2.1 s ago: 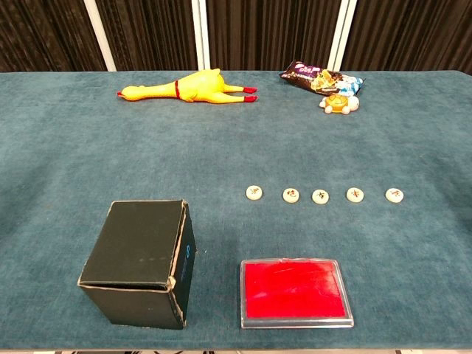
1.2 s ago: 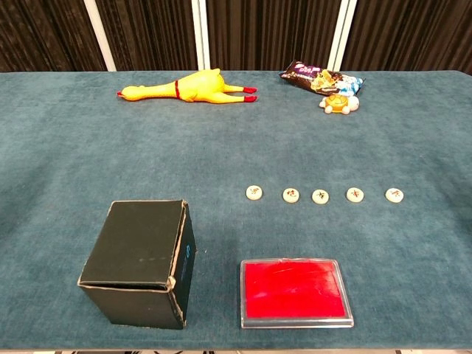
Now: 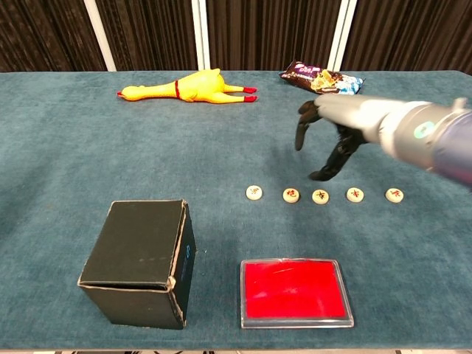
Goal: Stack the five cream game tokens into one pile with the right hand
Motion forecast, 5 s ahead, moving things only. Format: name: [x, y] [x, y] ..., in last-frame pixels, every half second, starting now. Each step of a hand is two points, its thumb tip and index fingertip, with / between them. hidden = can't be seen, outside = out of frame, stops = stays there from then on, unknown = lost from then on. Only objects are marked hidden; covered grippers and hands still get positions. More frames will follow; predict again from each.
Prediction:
cream token with red character: [254, 192] [254, 192] [254, 192] [254, 192] [254, 191] [257, 188] [270, 172] [314, 173] [332, 186] [328, 189] [321, 191]
right robot hand: [310, 176]/[298, 149] [282, 194]/[275, 167] [266, 195]/[264, 175] [252, 198]/[253, 183] [251, 199]/[252, 185] [254, 196]/[255, 182] [267, 180]/[266, 165] [312, 181]/[310, 166] [331, 194]/[327, 179] [327, 196]/[325, 182] [320, 199]/[318, 185]

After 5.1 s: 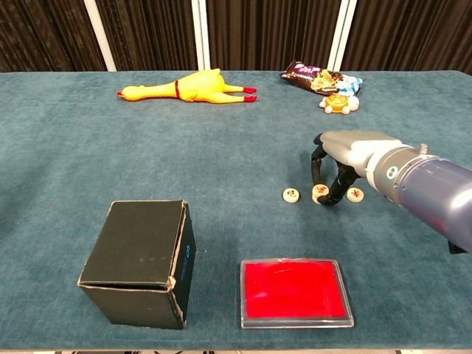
cream token with red character: [355, 195] [355, 195] [355, 195] [355, 195] [355, 195] [355, 195] [355, 195] [355, 195] [355, 194] [354, 194] [348, 182]
right robot hand: [319, 199]/[317, 185] [319, 200]/[318, 186] [321, 201]/[318, 187] [323, 197]/[318, 181] [333, 190]/[327, 174] [353, 192]/[347, 175] [363, 197]/[358, 181] [360, 200]/[357, 186] [358, 201]/[355, 188] [358, 202]/[356, 188] [352, 190]/[349, 176]

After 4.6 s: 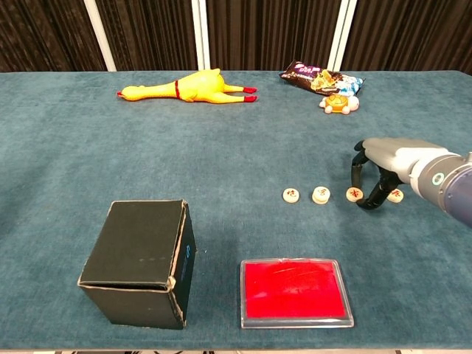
cream token with red character: [354, 194] [347, 179] [325, 180] [324, 185] [325, 188] stops
right robot hand: [358, 202]/[356, 188] [350, 187]/[347, 173] [330, 188]/[326, 174] [328, 192]/[325, 178] [330, 195]/[327, 181] [331, 197]/[326, 182] [347, 189]/[341, 174] [385, 190]/[379, 174] [405, 199]/[400, 183] [404, 203]/[399, 188] [398, 203]/[396, 189]

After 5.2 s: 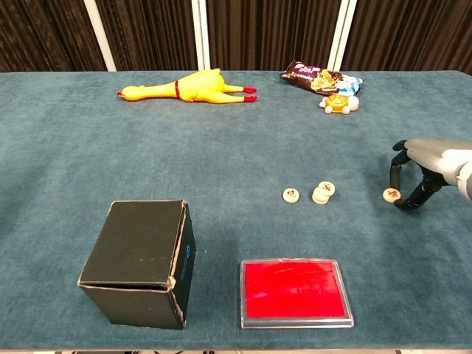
cream token with red character: [392, 195] [372, 185] [337, 180] [331, 183] [327, 184] [326, 184] [326, 184] [326, 184] [326, 184] [326, 184] hidden
right robot hand: [395, 203]/[395, 189] [376, 192]/[374, 178] [341, 187]/[339, 173] [336, 190]/[333, 177] [331, 192]/[327, 177] [334, 193]/[325, 173] [316, 181]/[304, 153] [300, 187]/[292, 165] [295, 198]/[291, 180] [299, 201]/[296, 187] [297, 204]/[294, 189]

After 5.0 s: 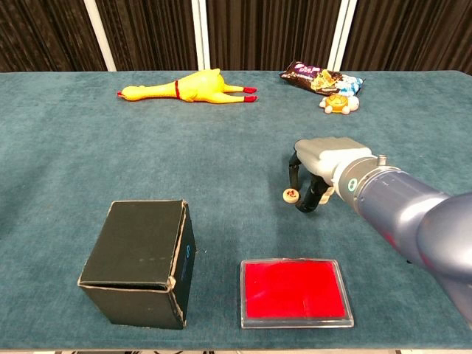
cream token with red character: [291, 195] [291, 197] [288, 198] [283, 194] [296, 166] [314, 155] [319, 171] [324, 176] [328, 179] stops
right robot hand: [297, 204]/[294, 189] [294, 205]/[291, 190] [290, 206]/[288, 191] [285, 203]/[284, 187] [297, 174]/[295, 158] [316, 164]/[313, 149] [320, 179]/[318, 163] [326, 184]/[323, 169] [330, 187]/[327, 172] stops

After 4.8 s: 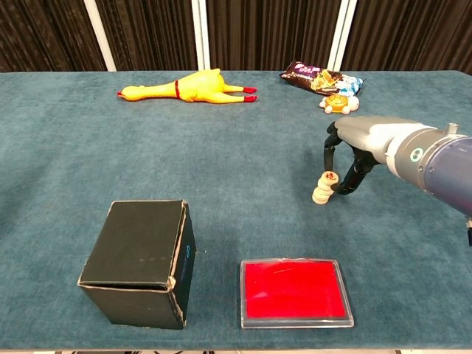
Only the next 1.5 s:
right robot hand: [333, 187]/[328, 172] [333, 189]/[326, 170] [339, 167]/[324, 133] [467, 92]/[445, 28]

